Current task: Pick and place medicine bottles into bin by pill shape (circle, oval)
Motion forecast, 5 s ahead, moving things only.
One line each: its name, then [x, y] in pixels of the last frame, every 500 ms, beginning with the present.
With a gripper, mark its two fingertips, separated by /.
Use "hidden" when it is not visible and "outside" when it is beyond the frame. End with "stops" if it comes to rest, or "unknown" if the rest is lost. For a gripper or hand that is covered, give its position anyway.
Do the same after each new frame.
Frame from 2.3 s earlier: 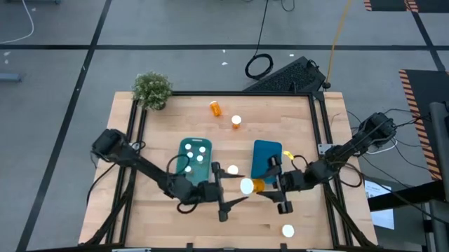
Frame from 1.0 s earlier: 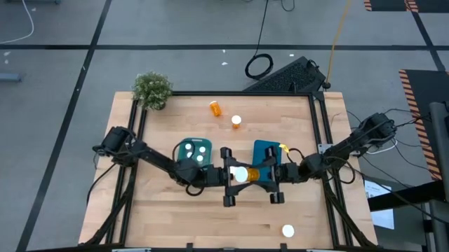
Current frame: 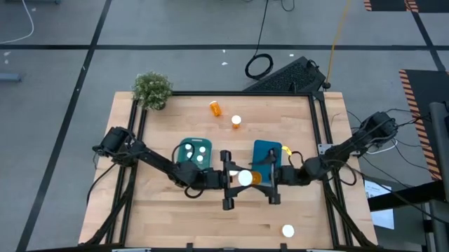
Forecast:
orange pill bottle with white cap: [249, 178] [239, 179] [229, 180] [225, 184] [223, 188] [223, 188] [236, 179] [252, 167] [268, 155] [272, 152] [272, 152]
robot's left gripper: [253, 172]/[254, 186] [245, 162]/[246, 174] [231, 171]/[230, 181] [225, 183]/[224, 193] [225, 184]/[224, 194] [226, 184]/[225, 194] [227, 175]/[226, 191] [217, 151]/[219, 168] [217, 143]/[219, 157] stops
robot's right gripper: [250, 184]/[250, 164] [256, 179]/[258, 160] [242, 181]/[244, 163] [232, 192]/[229, 175] [228, 196]/[224, 182] [227, 194]/[224, 183] [232, 192]/[229, 180] [252, 171]/[253, 161] [266, 156]/[269, 147] [269, 154]/[273, 146] [269, 154]/[272, 145]

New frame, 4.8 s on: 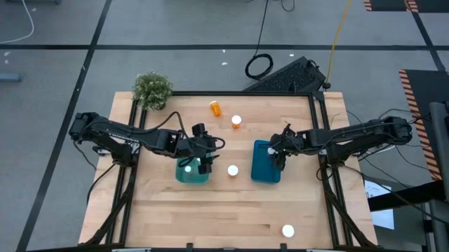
robot's left gripper: [217, 141]/[219, 154] [217, 141]/[219, 154] [215, 126]/[218, 139] [206, 104]/[213, 114] [202, 95]/[212, 100] [209, 101]/[219, 105] [208, 102]/[220, 106] [208, 103]/[221, 105] [211, 105]/[221, 107] [214, 106]/[221, 109] [208, 107]/[218, 115]
robot's right gripper: [269, 154]/[273, 146] [269, 153]/[272, 143] [264, 143]/[267, 132] [259, 128]/[262, 118] [260, 129]/[263, 118] [260, 129]/[263, 119] stops

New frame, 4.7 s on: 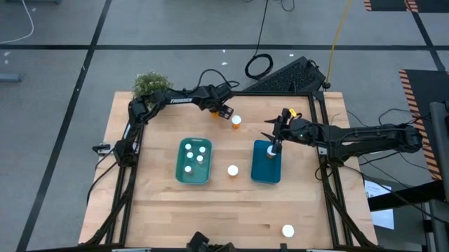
orange pill bottle with white cap: [215, 110] hidden hidden hidden [224, 119] [227, 154] [225, 167] [226, 170] [226, 169] [227, 169] [237, 171]
robot's left gripper: [214, 106]/[222, 111] [209, 108]/[219, 115] [210, 110]/[217, 115] [213, 106]/[219, 112] [224, 122]/[225, 131] [226, 149]/[225, 159] [224, 164]/[222, 173] [224, 166]/[222, 176] [225, 166]/[223, 175] [225, 158]/[224, 172] [213, 140]/[213, 158]
robot's right gripper: [261, 131]/[264, 121] [261, 133]/[264, 122] [262, 133]/[264, 123] [262, 133]/[265, 123] [260, 141]/[261, 130] [246, 166]/[244, 149] [232, 175]/[229, 161] [230, 178]/[226, 164] [229, 177]/[227, 166] [230, 176]/[227, 166] [237, 175]/[236, 164]

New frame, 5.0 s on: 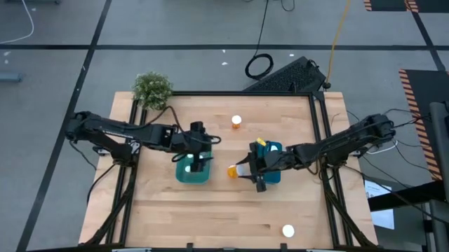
orange pill bottle with white cap: [237, 171] hidden hidden [260, 153] stops
robot's right gripper: [237, 175]/[236, 164] [256, 155]/[258, 145] [259, 153]/[262, 144] [258, 156]/[261, 147] [260, 156]/[262, 147] [257, 156]/[259, 147] [257, 157]/[259, 147] [254, 146]/[258, 134] [244, 124]/[247, 114] [232, 120]/[235, 107] [233, 121]/[236, 110]

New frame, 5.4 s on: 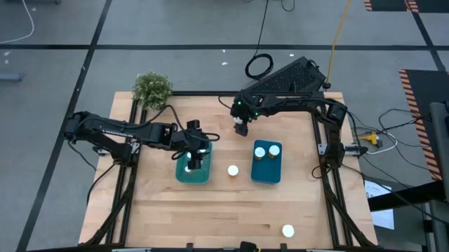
orange pill bottle with white cap: [236, 122] [237, 121] [239, 122] [250, 137] [261, 153] [267, 162] hidden hidden [272, 165] stops
robot's left gripper: [209, 139]/[209, 152] [209, 139]/[209, 152] [209, 139]/[209, 152] [209, 139]/[209, 152] [211, 139]/[212, 151] [211, 144]/[212, 156] [216, 144]/[216, 157] [217, 145]/[217, 157] [217, 150]/[217, 163] [222, 156]/[222, 169] [226, 151]/[226, 168]
robot's right gripper: [233, 126]/[236, 115] [234, 123]/[237, 114] [237, 124]/[239, 116] [244, 135]/[246, 126] [260, 157]/[263, 147] [267, 167]/[270, 157] [267, 167]/[270, 158] [267, 168]/[271, 159] [268, 167]/[272, 155] [269, 163]/[273, 152] [270, 162]/[273, 151]

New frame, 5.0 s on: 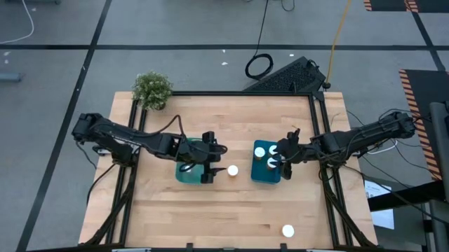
orange pill bottle with white cap: [233, 171] [233, 171] [233, 171] hidden hidden [234, 169] [242, 166] [253, 162] [259, 160] stops
robot's left gripper: [226, 151]/[226, 168] [231, 155]/[230, 170] [234, 160]/[233, 175] [234, 162]/[234, 177] [233, 165]/[233, 175] [235, 164]/[234, 174] [242, 159]/[241, 170] [255, 152]/[255, 164] stops
robot's right gripper: [270, 162]/[273, 151] [270, 162]/[273, 151] [272, 162]/[275, 151] [272, 162]/[275, 151] [272, 162]/[275, 151] [273, 162]/[276, 151] [279, 154]/[282, 144] stops

